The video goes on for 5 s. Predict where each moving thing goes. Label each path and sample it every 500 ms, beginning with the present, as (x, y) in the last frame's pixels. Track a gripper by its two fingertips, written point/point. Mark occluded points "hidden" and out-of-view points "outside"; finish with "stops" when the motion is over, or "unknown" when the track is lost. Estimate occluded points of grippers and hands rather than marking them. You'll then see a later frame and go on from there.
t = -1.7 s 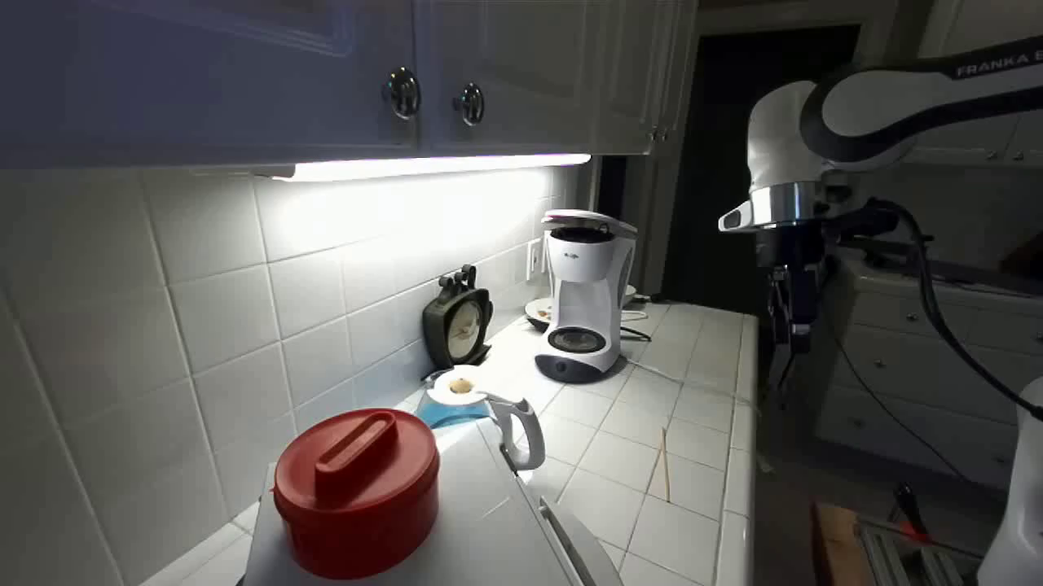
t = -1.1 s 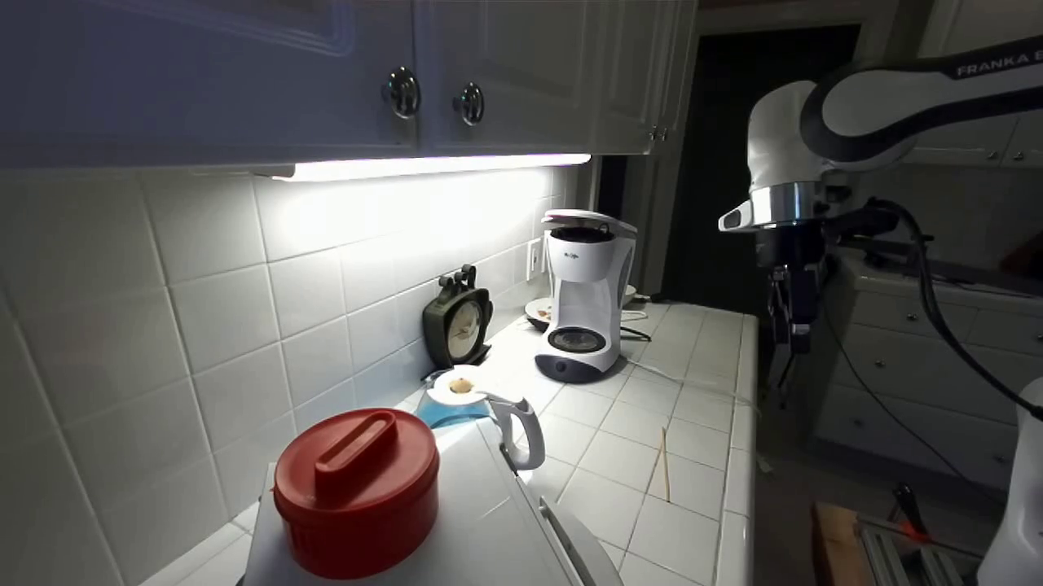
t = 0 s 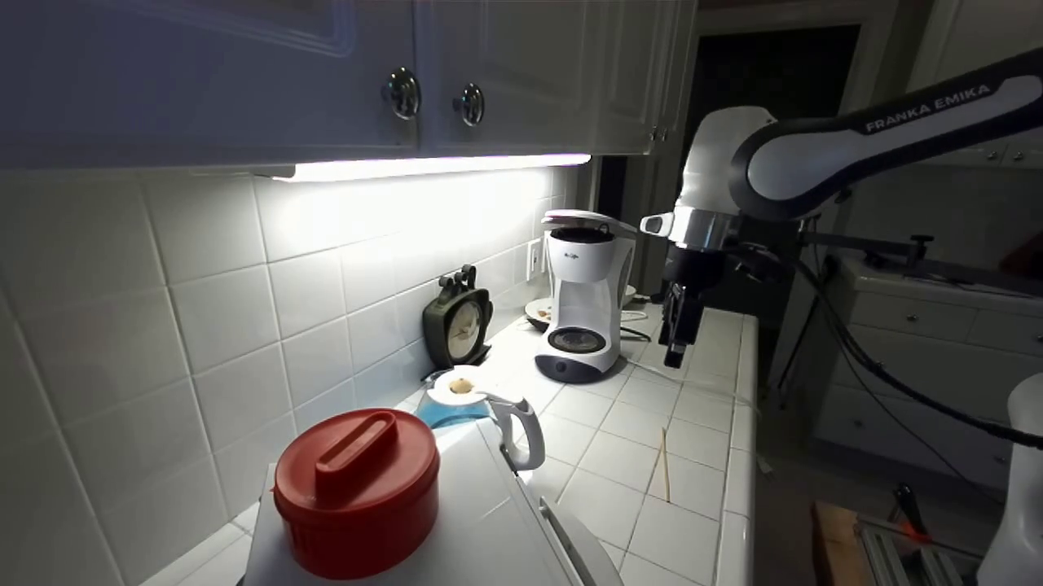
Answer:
glass coffee carafe with white hinged lid: (476, 426) (476, 426) (476, 426) (476, 426) (476, 426) (476, 426) (476, 426) (475, 426) (484, 425) (499, 424) (515, 422)
gripper: (666, 344)/(672, 364) (623, 340)/(627, 363) (622, 346)/(627, 368) (592, 359)/(596, 383) (569, 361)/(561, 384) (544, 373)/(528, 396) (525, 378)/(505, 402) (515, 401)/(499, 421) (511, 408)/(503, 417) (516, 407)/(507, 416) (550, 401)/(542, 408)

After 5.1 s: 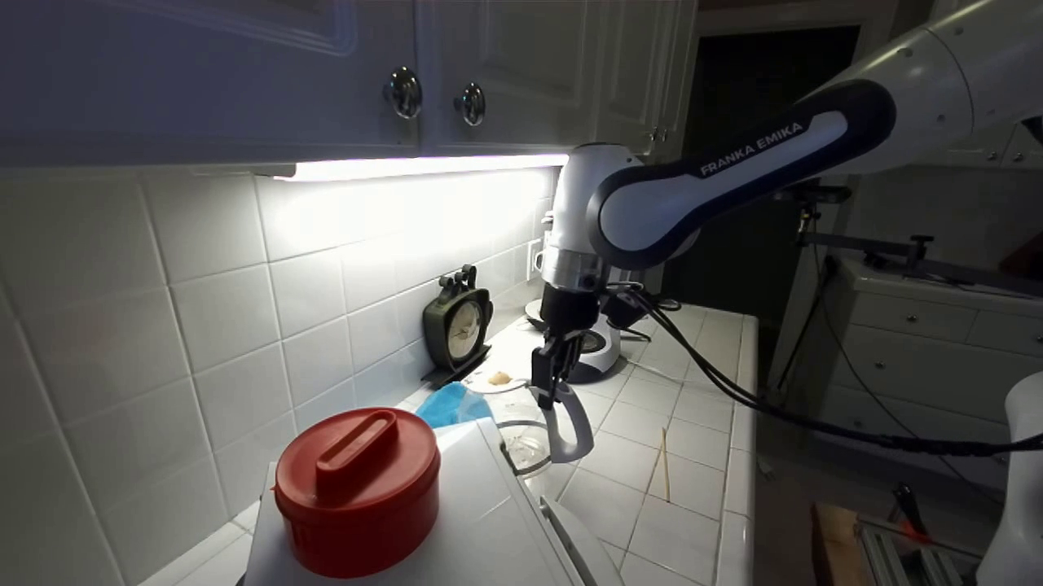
glass coffee carafe with white hinged lid: (517, 422) (540, 421) (557, 420) (559, 420) (567, 420) (577, 421) (590, 424) (596, 429) stops
gripper: (555, 400)/(546, 407) (585, 404)/(574, 411) (599, 407)/(588, 413) (600, 407)/(588, 414) (602, 416)/(587, 421) (610, 417)/(591, 420) (618, 425)/(598, 426) (620, 431)/(599, 431) (628, 436)/(598, 435) (645, 432)/(586, 431) (639, 409)/(580, 409)

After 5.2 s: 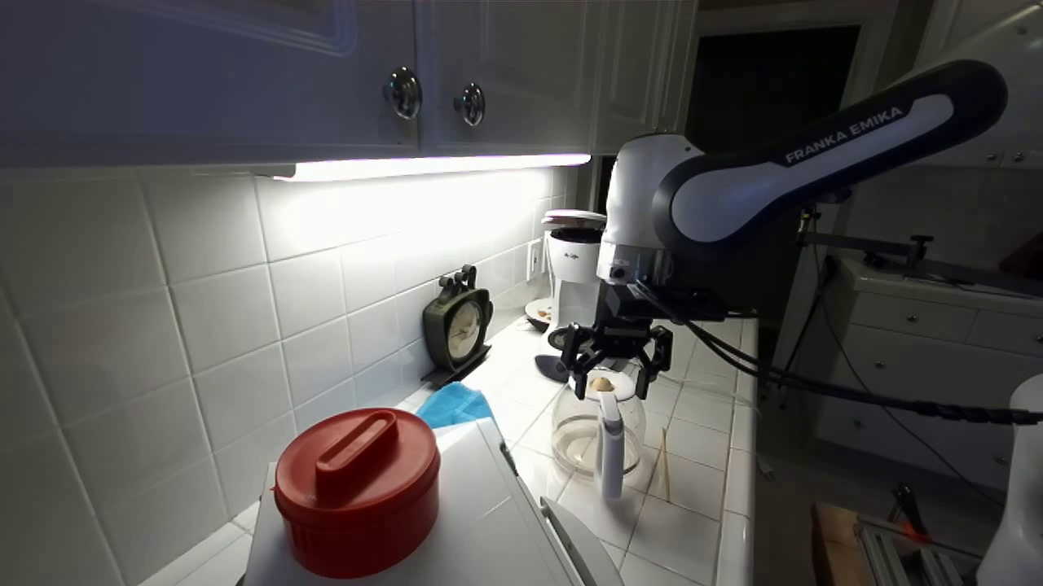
gripper: (638, 396)/(582, 396) (639, 368)/(600, 379) (623, 351)/(604, 368) (602, 351)/(602, 371) (595, 363)/(603, 382) stops

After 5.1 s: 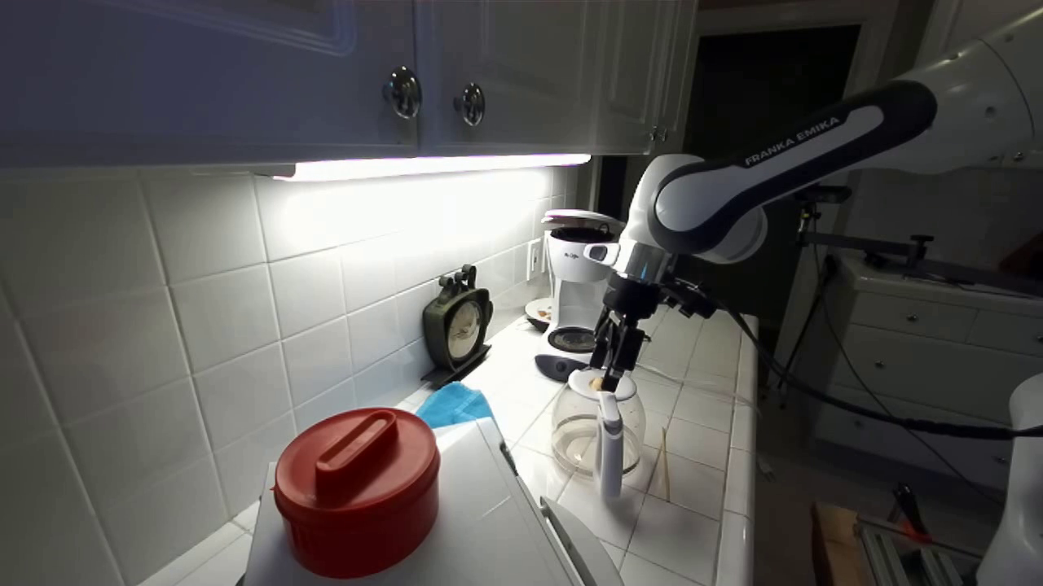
gripper: (596, 367)/(608, 389) (602, 372)/(613, 393) (606, 375)/(616, 394) (605, 375)/(614, 391) (603, 373)/(610, 385) (602, 369)/(610, 379) (602, 361)/(614, 368) (605, 352)/(621, 356) (606, 347)/(631, 348) (613, 350)/(644, 349) (617, 352)/(652, 349)

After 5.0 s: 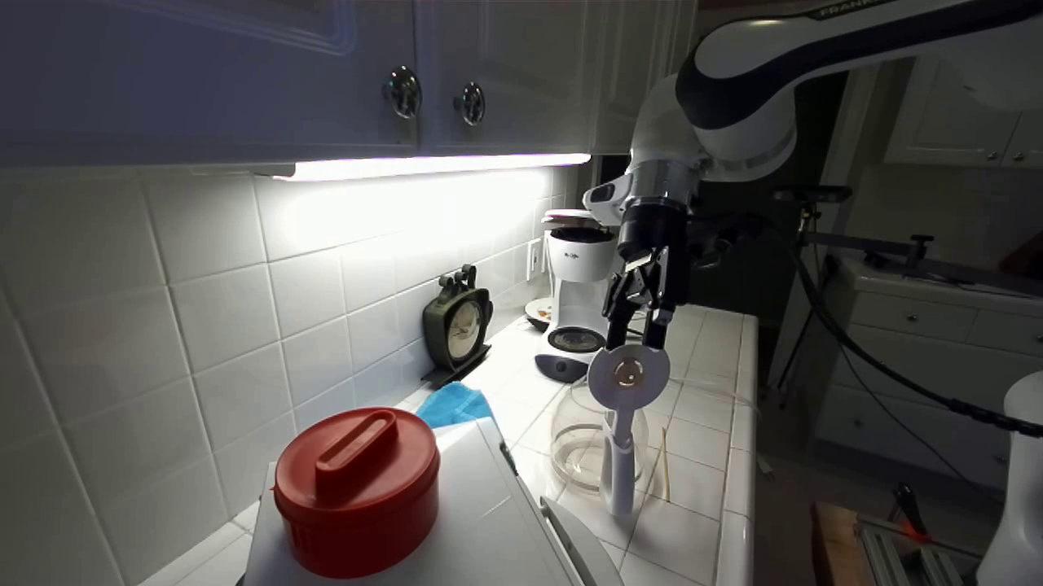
gripper: (617, 352)/(652, 349) (623, 366)/(657, 362) (632, 347)/(648, 349) (651, 332)/(663, 349) (664, 363)/(700, 387) (675, 388)/(723, 416) (675, 397)/(725, 425) (656, 396)/(708, 426) (662, 415)/(718, 439) (658, 434)/(713, 454) (656, 441)/(708, 460)

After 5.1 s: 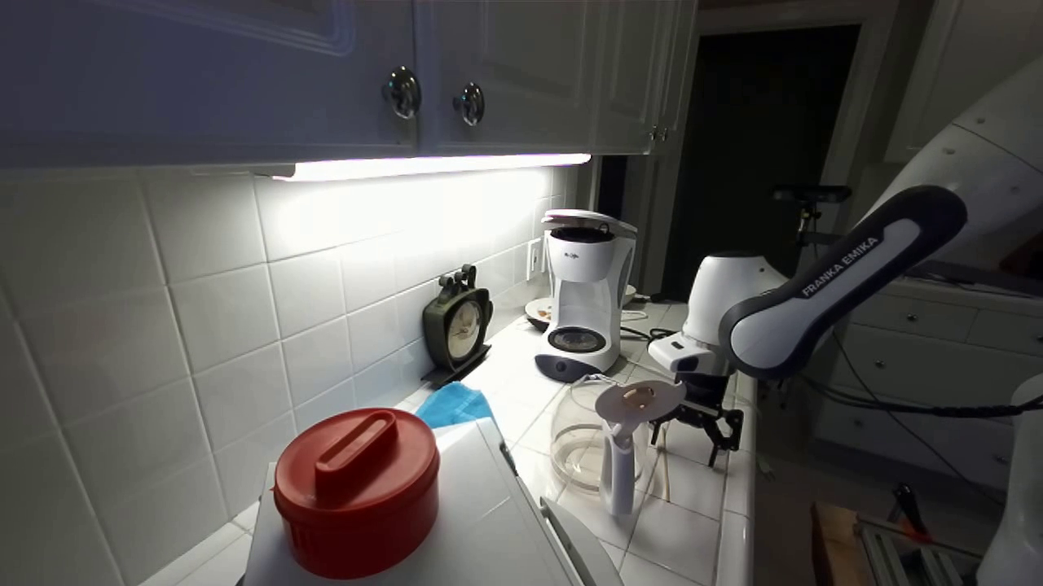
gripper: (656, 441)/(708, 461) (654, 439)/(705, 459) (653, 437)/(687, 452) (663, 442)/(670, 445) (661, 442)/(665, 444) (656, 423)/(660, 424) (650, 422)/(678, 434) (660, 435)/(677, 442) (662, 443)/(679, 450) (658, 440)/(685, 452) (670, 444)/(673, 446)

